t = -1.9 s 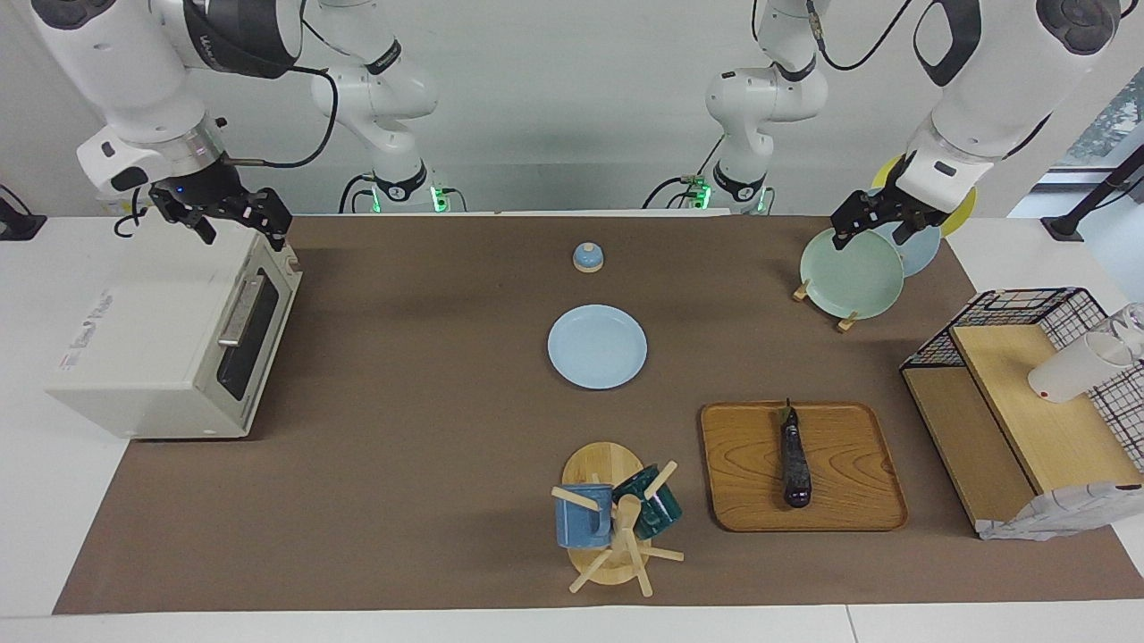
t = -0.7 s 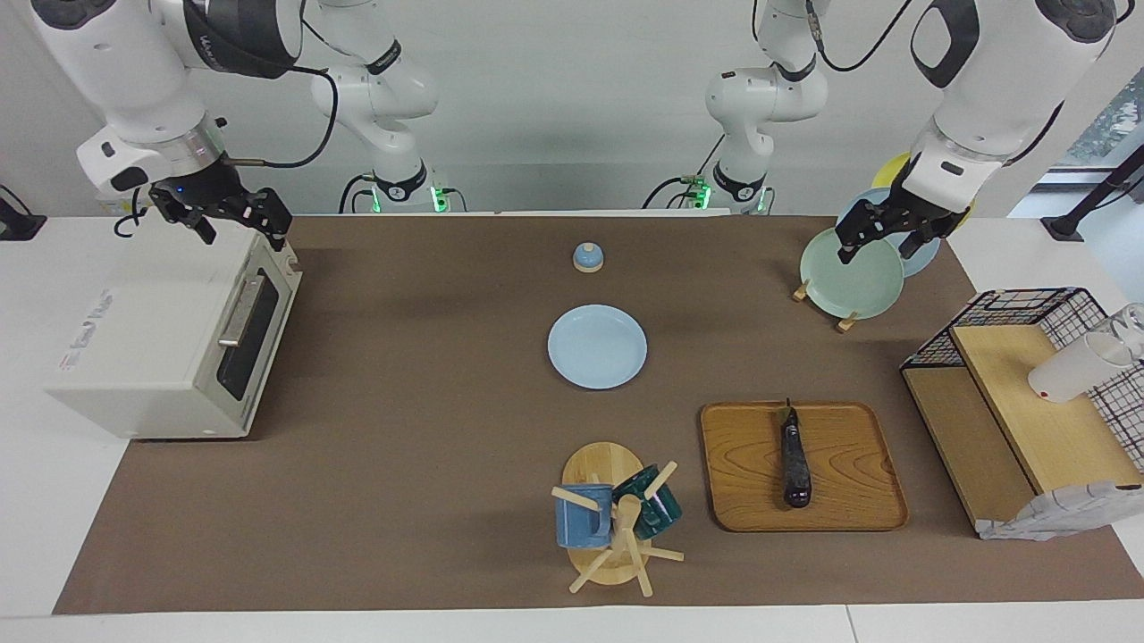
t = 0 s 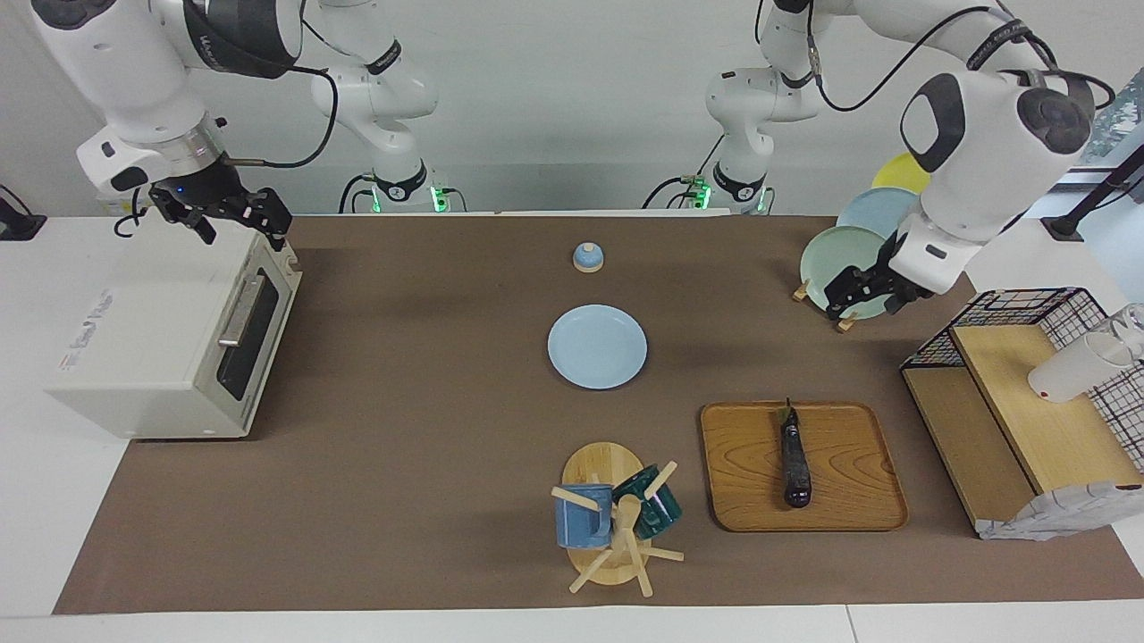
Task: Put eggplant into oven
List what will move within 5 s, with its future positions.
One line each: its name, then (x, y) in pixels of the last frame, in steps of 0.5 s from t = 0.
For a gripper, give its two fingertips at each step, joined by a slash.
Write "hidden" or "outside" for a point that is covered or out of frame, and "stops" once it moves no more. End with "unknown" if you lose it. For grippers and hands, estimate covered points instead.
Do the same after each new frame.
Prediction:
dark purple eggplant: (794, 459) (794, 459) (794, 459) (794, 459) (794, 459) (794, 459) (801, 427) (695, 362) (603, 321) (599, 321) (609, 331)
oven door with glass window: (252, 334) (252, 334) (252, 334) (252, 334) (252, 334) (252, 334) (252, 334) (252, 334) (252, 334) (255, 335) (273, 343)
robot's left gripper: (836, 316)/(890, 310) (814, 400)/(866, 398) (785, 437)/(837, 441) (782, 444)/(833, 453) (779, 445)/(810, 452) (787, 449)/(803, 452) (794, 421)/(810, 424) (689, 342)/(705, 343) (592, 308)/(606, 309) (592, 312)/(606, 313) (603, 320)/(616, 321)
robot's right gripper: (212, 240)/(276, 247) (212, 240)/(276, 247) (212, 240)/(276, 247) (212, 240)/(276, 247) (212, 240)/(276, 247) (224, 251)/(284, 255) (267, 285)/(276, 286) (246, 291)/(247, 291) (246, 295)/(247, 295) (256, 299)/(257, 299) (318, 321)/(319, 321)

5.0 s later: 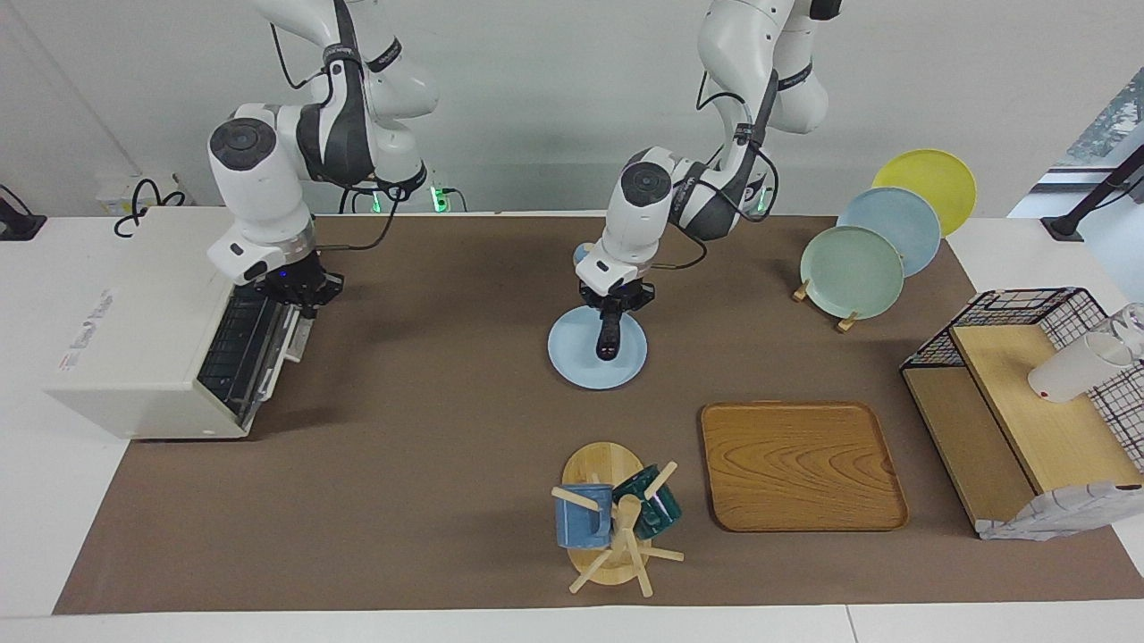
dark purple eggplant: (610, 329) (606, 347) (606, 347) (606, 347) (606, 347) (606, 346) (607, 346) (608, 345) (555, 339) (395, 339) (295, 332)
light blue plate: (597, 347) (597, 347) (597, 347) (597, 347) (597, 347) (597, 346) (598, 346) (599, 345) (546, 339) (389, 336) (300, 329)
oven door with glass window: (270, 341) (301, 359) stops
robot's left gripper: (601, 319)/(615, 320) (597, 324)/(617, 325) (611, 329)/(658, 328) (754, 340)/(805, 338) (811, 299)/(866, 299) (810, 253)/(865, 252) (831, 241)/(891, 239) (829, 246)/(887, 244) stops
robot's right gripper: (311, 316)/(312, 316) (358, 359)/(358, 359) (366, 370)/(367, 370) (478, 352)/(490, 351) (635, 338)/(650, 337) (658, 347)/(682, 345) (638, 349)/(661, 347) (641, 346)/(644, 346) (600, 339)/(601, 340) (447, 339)/(448, 339) (330, 315)/(332, 315)

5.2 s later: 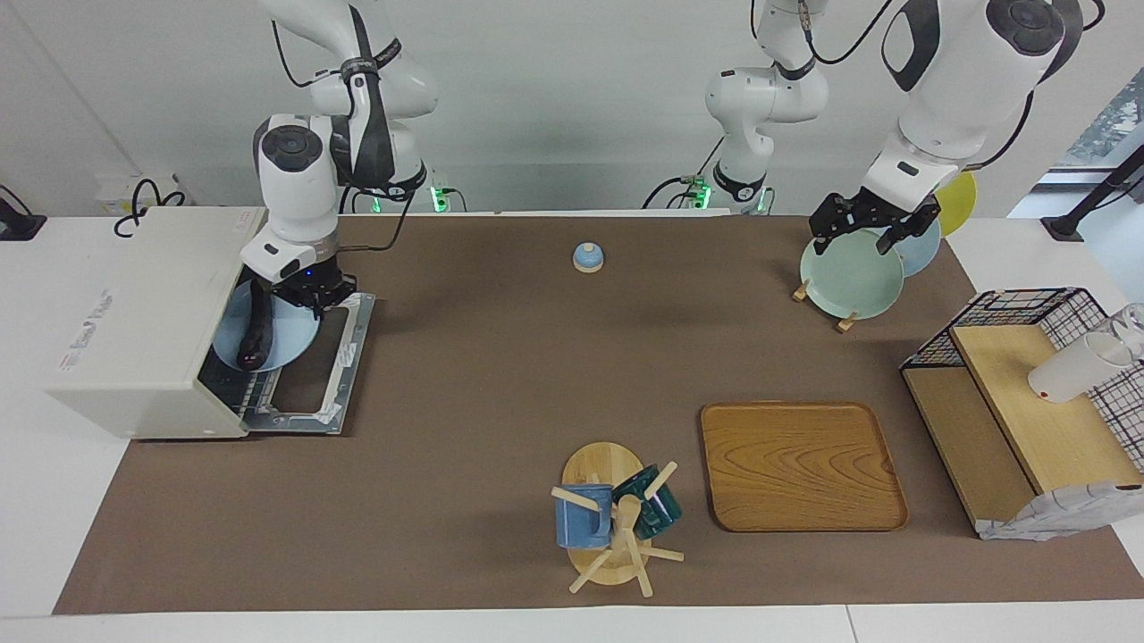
oven door with glass window: (309, 361) (309, 361) (309, 361) (309, 361) (309, 361) (309, 361) (309, 361) (308, 361) (293, 355) (260, 338) (252, 334)
robot's right gripper: (318, 318)/(320, 318) (303, 320)/(305, 320) (297, 321)/(309, 321) (336, 321)/(338, 321) (378, 351)/(379, 351) (368, 356)/(369, 356) (368, 356)/(369, 356) (364, 357)/(365, 357) (352, 349)/(353, 349) (265, 318)/(265, 318) (236, 269)/(236, 269)

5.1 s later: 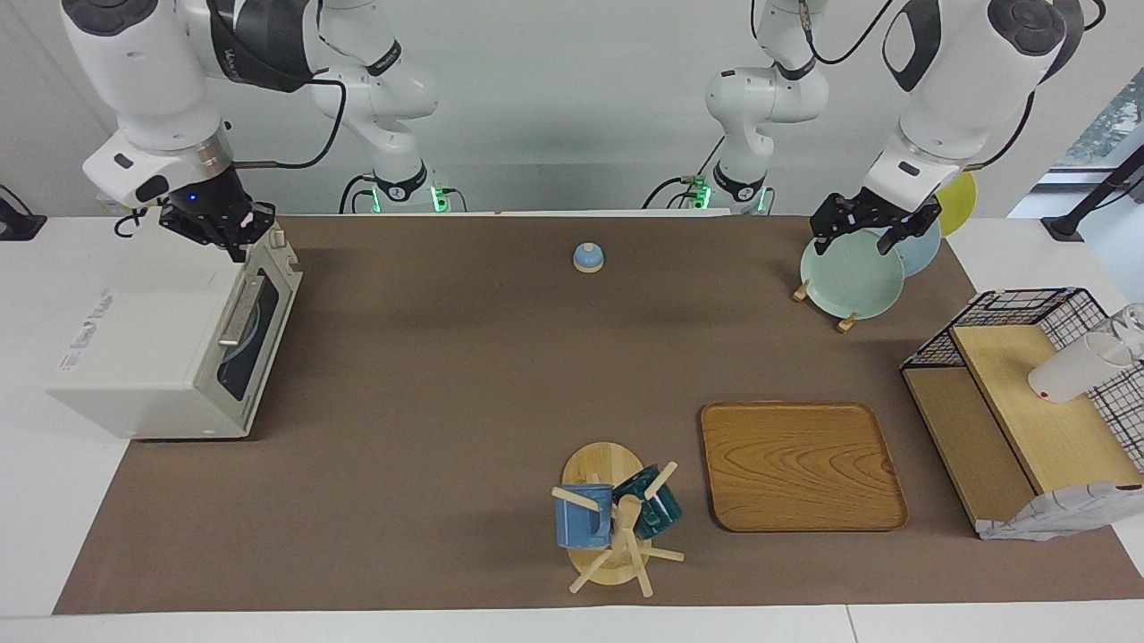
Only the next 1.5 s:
robot's right gripper: (237, 259)/(238, 259) (241, 263)/(274, 261) (222, 254)/(290, 251) (227, 256)/(293, 252)

